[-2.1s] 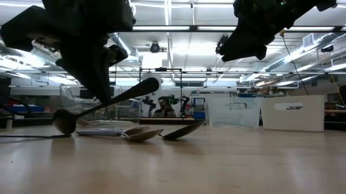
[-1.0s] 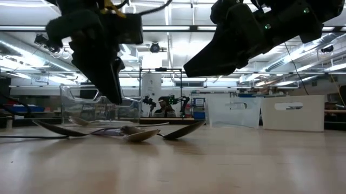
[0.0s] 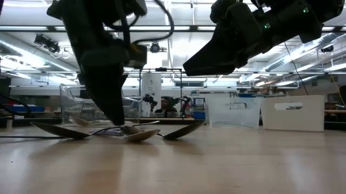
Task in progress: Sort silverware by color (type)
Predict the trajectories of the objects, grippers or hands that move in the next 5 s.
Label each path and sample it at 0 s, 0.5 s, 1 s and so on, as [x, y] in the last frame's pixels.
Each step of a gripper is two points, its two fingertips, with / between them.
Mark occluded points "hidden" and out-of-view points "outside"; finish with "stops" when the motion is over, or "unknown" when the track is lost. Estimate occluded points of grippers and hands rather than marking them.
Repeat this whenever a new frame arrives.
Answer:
dark metal spoon: [88, 130] [61, 131] [73, 127] [99, 105] [126, 82] [147, 63] [165, 47] [176, 46] [187, 44] [198, 42] [211, 56]
spoon with lavender-grey handle: [126, 134] [115, 135] stops
dark metal spoon: [19, 137] [16, 137] [8, 134] stops
robot's left gripper: [119, 124]/[122, 124] [115, 134]/[117, 136] [112, 133]/[112, 133] [132, 94]/[132, 93] [150, 79]/[150, 79] [165, 66]/[164, 68] [177, 59]/[175, 62] [203, 49]/[201, 53] [207, 44]/[205, 48] [207, 44]/[203, 51] [212, 34]/[205, 49]
robot's right gripper: [185, 67]/[187, 73] [184, 66]/[186, 73] [185, 67]/[187, 73] [187, 42]/[191, 51] [192, 47]/[197, 56] [192, 50]/[197, 61] [193, 51]/[199, 62] [186, 37]/[191, 51] [187, 41]/[190, 48] [187, 39]/[187, 40] [200, 52]/[200, 52]

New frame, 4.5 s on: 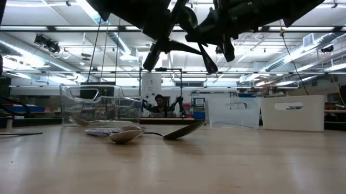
dark metal spoon: [198, 42] [211, 56] [223, 75] [234, 103] [234, 111] [234, 120] [234, 123] stops
spoon with lavender-grey handle: [120, 131] [120, 131] [120, 131] [120, 131] [120, 131] [120, 131] [120, 131] [120, 131] [123, 131] [146, 103] [173, 68]
robot's left gripper: [207, 44]/[203, 51] [212, 34]/[205, 49] [212, 35]/[206, 36] [192, 52]/[187, 49] [153, 78]/[144, 75] [136, 100]/[125, 99] [139, 108]/[124, 116] [142, 120]/[127, 130] [133, 131]/[126, 135] [136, 103]/[136, 103] [169, 69]/[168, 70]
robot's right gripper: [187, 39]/[187, 40] [200, 52]/[200, 52] [219, 78]/[219, 79] [226, 104]/[226, 104] [224, 106]/[228, 108] [220, 78]/[224, 80] [218, 61]/[222, 64] [217, 52]/[221, 56] [217, 54]/[220, 58] [218, 55]/[221, 59] [208, 42]/[212, 50]

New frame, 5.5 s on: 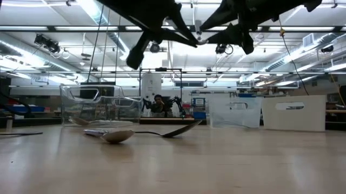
spoon with lavender-grey handle: [200, 33] [204, 27] [212, 27] [235, 47] [257, 68] [277, 86] [287, 105] [292, 116] hidden hidden hidden
spoon with lavender-grey handle: [110, 135] [110, 135] [110, 135] [110, 135] [110, 135] [110, 135] [110, 135] [109, 135] [108, 135] [107, 135] [110, 123]
robot's left gripper: [196, 44]/[196, 45] [206, 29]/[205, 30] [206, 32]/[204, 36] [206, 23]/[203, 38] [201, 53]/[197, 61] [169, 63]/[163, 66] [146, 78]/[139, 81] [129, 95]/[118, 98] [114, 127]/[93, 131] [100, 141]/[90, 144] [104, 128]/[99, 130]
robot's right gripper: [201, 30]/[206, 43] [197, 13]/[200, 25] [197, 15]/[198, 19] [211, 38]/[212, 40] [248, 69]/[250, 70] [271, 87]/[274, 87] [287, 104]/[291, 104] [285, 109]/[295, 108] [269, 92]/[280, 92] [243, 67]/[251, 72] [235, 55]/[242, 62]

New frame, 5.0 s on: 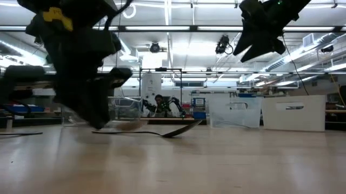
spoon with lavender-grey handle: [110, 123] [153, 93] [183, 128] [183, 128] [183, 129] [183, 129] [183, 129] [184, 129] [185, 129] [190, 120] [216, 89]
robot's left gripper: [104, 128]/[99, 130] [148, 89]/[145, 93] [168, 69]/[168, 69] [166, 72]/[166, 73] [147, 89]/[147, 90] [132, 98]/[132, 99] [122, 76]/[122, 77] [111, 84]/[110, 85] [105, 79]/[105, 79] [105, 79]/[105, 79] [110, 78]/[109, 78]
robot's right gripper: [235, 55]/[242, 62] [220, 50]/[227, 59] [199, 53]/[206, 64] [199, 84]/[207, 93] [184, 100]/[191, 104] [175, 108]/[182, 108] [169, 109]/[175, 109] [169, 124]/[175, 122] [183, 133]/[187, 133] [190, 125]/[191, 125] [205, 85]/[206, 85]

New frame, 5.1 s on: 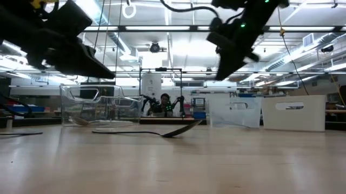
spoon with lavender-grey handle: [223, 82] [269, 91] [291, 106] [292, 106] hidden hidden hidden hidden hidden hidden hidden
robot's left gripper: [114, 77]/[113, 77] [121, 72]/[120, 72] [124, 67]/[124, 68] [124, 67]/[124, 68] [124, 67]/[123, 68] [122, 73]/[121, 73] [121, 72]/[120, 73] [116, 88]/[113, 87] [81, 115]/[77, 112] [31, 118]/[34, 113] outside/[1, 123]
robot's right gripper: [216, 80]/[218, 80] [263, 90]/[266, 90] [286, 101]/[290, 101] [291, 104]/[297, 102] [279, 106]/[292, 101] [276, 111]/[286, 107] [287, 109]/[296, 105] [258, 86]/[266, 85] [219, 73]/[225, 75] [194, 82]/[198, 83] [201, 89]/[203, 88]

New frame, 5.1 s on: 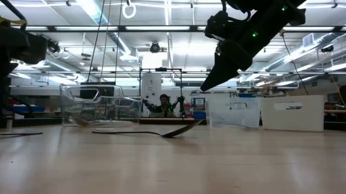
dark metal spoon: [8, 134] [8, 134] [8, 118] [63, 92] [120, 77] [170, 70] [187, 71] [196, 74] [207, 77] [214, 76] [218, 83]
robot's left gripper: outside outside outside [76, 86]/[76, 86] [129, 73]/[129, 73] [172, 70]/[172, 71] [183, 78]/[183, 78] [195, 72]/[195, 73] [205, 80]/[204, 81] [217, 78]/[216, 78] [217, 82]/[217, 83]
robot's right gripper: [202, 89]/[204, 88] [207, 87]/[206, 85] [211, 89]/[210, 86] [203, 82]/[203, 81] [194, 71]/[197, 69] [224, 56]/[228, 54] [239, 59]/[241, 56] [240, 61]/[242, 58] [237, 58]/[239, 55] [234, 55]/[237, 53] [230, 63]/[236, 66]

